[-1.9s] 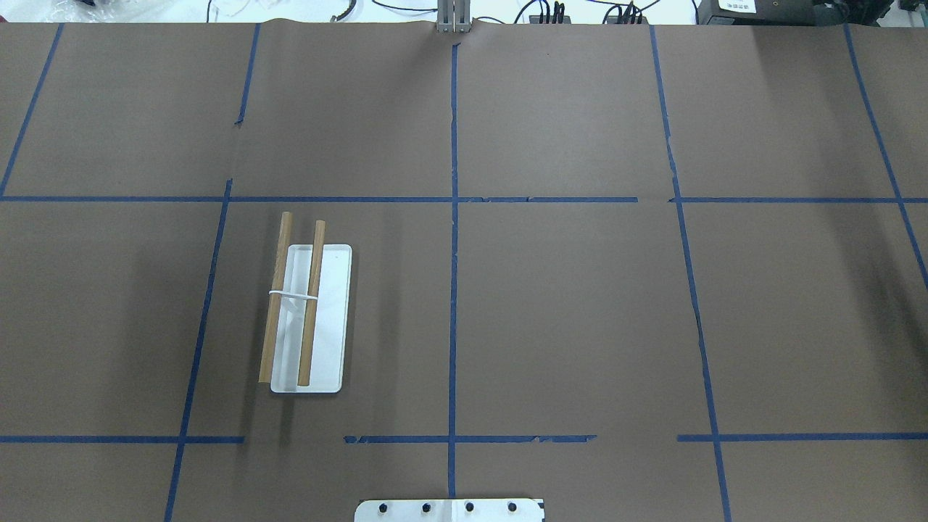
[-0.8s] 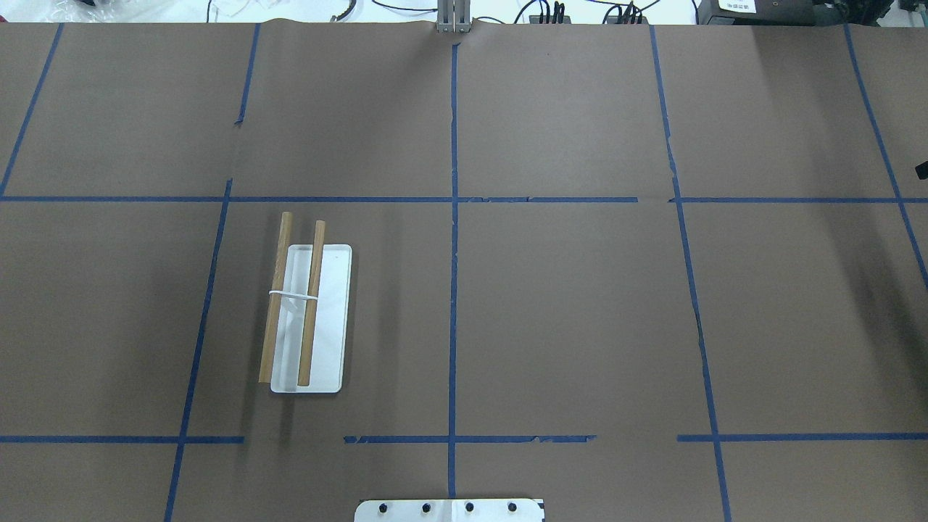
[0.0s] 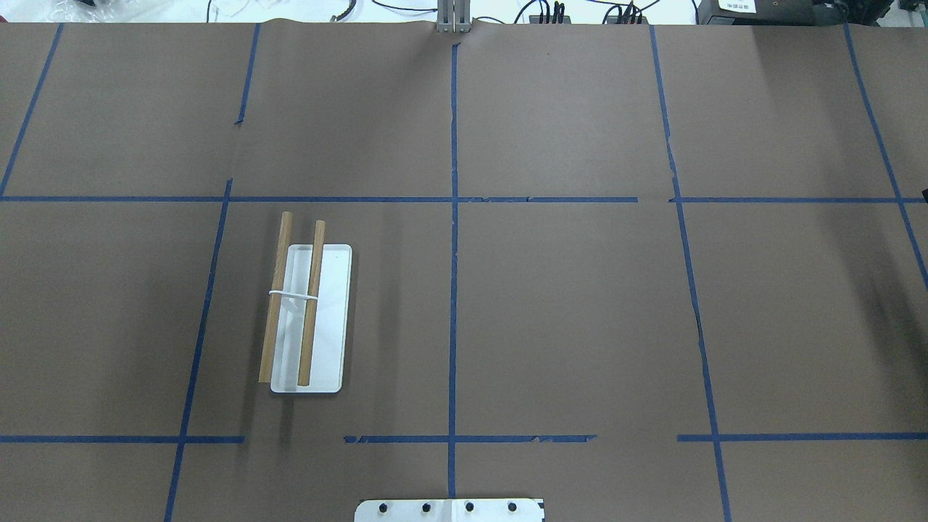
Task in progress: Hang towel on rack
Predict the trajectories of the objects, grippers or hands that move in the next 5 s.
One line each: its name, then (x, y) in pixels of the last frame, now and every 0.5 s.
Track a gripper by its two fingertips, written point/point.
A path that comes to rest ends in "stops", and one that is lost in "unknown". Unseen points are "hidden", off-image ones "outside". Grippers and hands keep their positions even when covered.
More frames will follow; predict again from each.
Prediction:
purple towel: hidden hidden hidden hidden hidden hidden hidden (785, 132) (631, 124) (558, 154) (485, 183)
robot's left gripper: outside outside outside outside outside outside outside (57, 79)/(116, 76) (174, 119)/(224, 112) (294, 157)/(343, 128) (348, 160)/(389, 124)
robot's right gripper: outside outside outside outside outside outside outside (850, 81)/(852, 82) (660, 74)/(662, 75) (522, 113)/(524, 114) (462, 149)/(464, 150)

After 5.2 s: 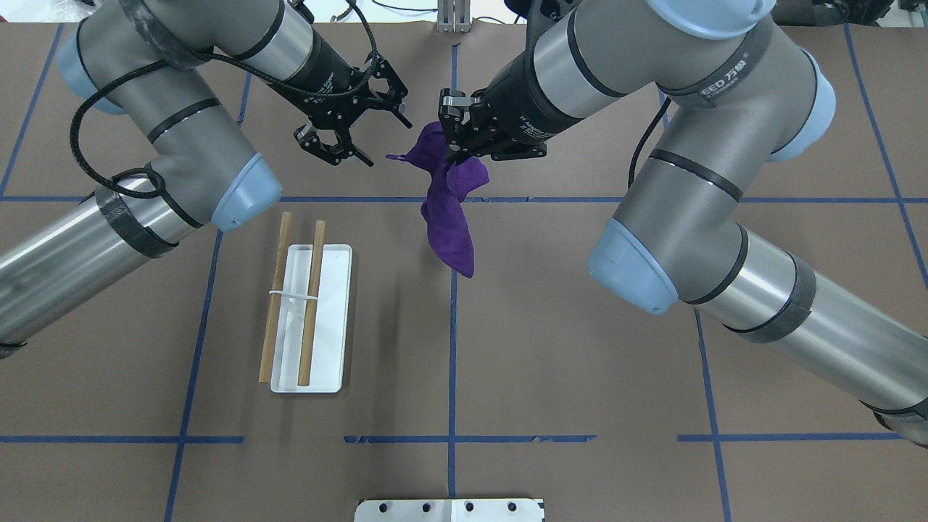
purple towel: (450, 197) (442, 196) (444, 197) (431, 214) (381, 256) (339, 274) (308, 271) (311, 271) (320, 273) stops
robot's left gripper: (370, 162)/(406, 127) (396, 184)/(426, 156) (415, 173)/(416, 172) (410, 177)/(411, 176) (352, 211)/(353, 210) (229, 230)/(230, 230) (183, 244)/(184, 244) (166, 247)/(181, 245) (95, 231)/(138, 236) outside/(20, 186) outside
robot's right gripper: (452, 156)/(454, 157) (448, 155)/(451, 156) (451, 156)/(454, 157) (475, 165)/(501, 174) (519, 146)/(579, 168) (549, 145)/(606, 163) (558, 147)/(616, 163) (578, 148)/(635, 163) (672, 151)/(727, 162) (849, 170)/(904, 170) outside

